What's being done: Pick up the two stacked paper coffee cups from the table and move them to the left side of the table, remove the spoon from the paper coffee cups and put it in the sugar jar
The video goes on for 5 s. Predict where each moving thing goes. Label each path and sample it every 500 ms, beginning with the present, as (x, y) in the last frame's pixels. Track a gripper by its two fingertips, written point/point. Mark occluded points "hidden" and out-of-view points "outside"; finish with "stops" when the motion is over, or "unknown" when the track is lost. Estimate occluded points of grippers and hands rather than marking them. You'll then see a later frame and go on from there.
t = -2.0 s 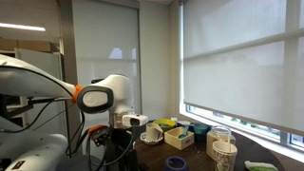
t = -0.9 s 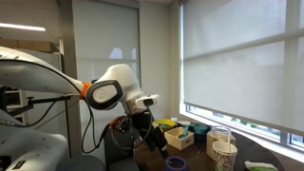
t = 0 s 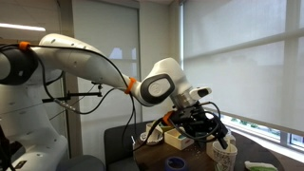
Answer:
stacked paper coffee cups: (225, 158) (225, 158) (226, 158) (228, 159) (230, 159) (230, 160) (231, 160) (225, 157) (208, 144) (191, 131) (178, 122)
gripper: (225, 147)/(204, 146) (229, 141)/(206, 142) (216, 139)/(197, 140) (220, 149)/(202, 148) (224, 142)/(205, 143) (225, 144)/(205, 145) (226, 150)/(213, 150) (215, 150)/(213, 150) (211, 139)/(210, 139) (179, 117)/(178, 117) (173, 117)/(172, 117)

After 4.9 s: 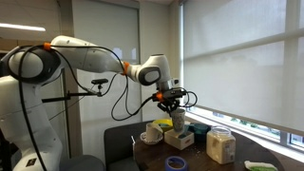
stacked paper coffee cups: (178, 121) (177, 125) (165, 130) (151, 135) (151, 138) (152, 142) (152, 145) stops
gripper: (172, 116)/(171, 116) (171, 119)/(171, 119) (160, 122)/(159, 122) (146, 128)/(146, 127) (144, 132)/(144, 132) (149, 132)/(148, 132) (154, 132)/(147, 130) (158, 118)/(146, 118) (166, 122)/(151, 123) (162, 124)/(150, 123) (159, 129)/(154, 128)

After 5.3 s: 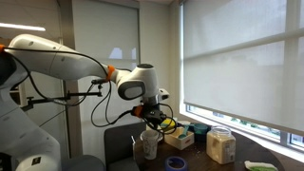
white plastic spoon: (154, 139) (156, 132) (159, 117) (166, 109) (185, 112) (210, 119) (219, 121) (222, 121) (223, 122) (222, 131) (220, 133)
gripper: (157, 128)/(156, 128) (158, 120)/(158, 120) (159, 104)/(158, 104) (161, 98)/(161, 98) (188, 93)/(188, 93) (210, 102)/(209, 102) (223, 104)/(222, 103) (224, 102)/(223, 102) (230, 103)/(229, 103) (228, 111)/(227, 111) (228, 117)/(227, 117)

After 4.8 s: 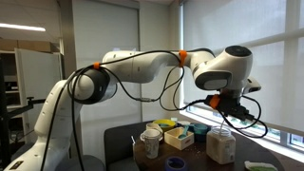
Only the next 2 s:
gripper: (227, 116)/(226, 115) (226, 118)/(226, 118) (224, 122)/(224, 121) (233, 135)/(226, 130) (245, 137)/(227, 127)

